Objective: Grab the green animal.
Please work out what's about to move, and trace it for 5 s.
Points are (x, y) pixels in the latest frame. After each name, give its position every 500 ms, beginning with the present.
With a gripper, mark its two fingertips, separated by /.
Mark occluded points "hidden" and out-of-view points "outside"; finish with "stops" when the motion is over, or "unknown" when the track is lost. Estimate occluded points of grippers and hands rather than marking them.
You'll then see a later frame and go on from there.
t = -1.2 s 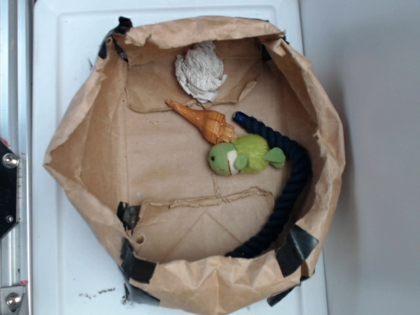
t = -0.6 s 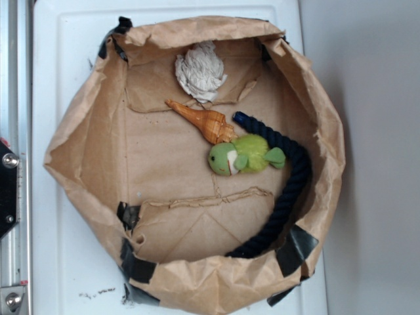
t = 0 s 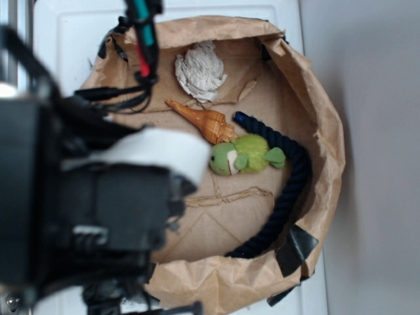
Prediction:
black robot gripper: (102, 289)/(102, 144) (111, 247)/(112, 107) (127, 234)/(128, 100) (139, 223)/(141, 95) (147, 220)/(149, 94) (166, 213)/(168, 92) (214, 198)/(215, 90) (235, 189)/(235, 94) (235, 194)/(235, 103) (246, 197)/(246, 108) (254, 190)/(254, 114)

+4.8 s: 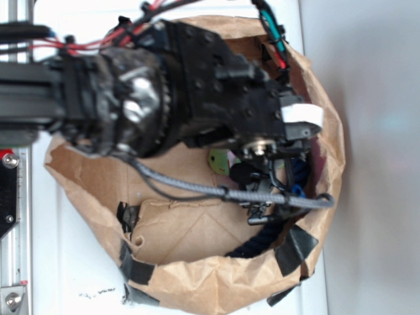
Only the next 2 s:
green plush animal: (245, 155) hidden hidden hidden (175, 139)
black robot gripper: (255, 194)/(255, 108) (254, 185)/(254, 121) (253, 176)/(253, 135) (230, 165)/(230, 137) (199, 160)/(199, 127)

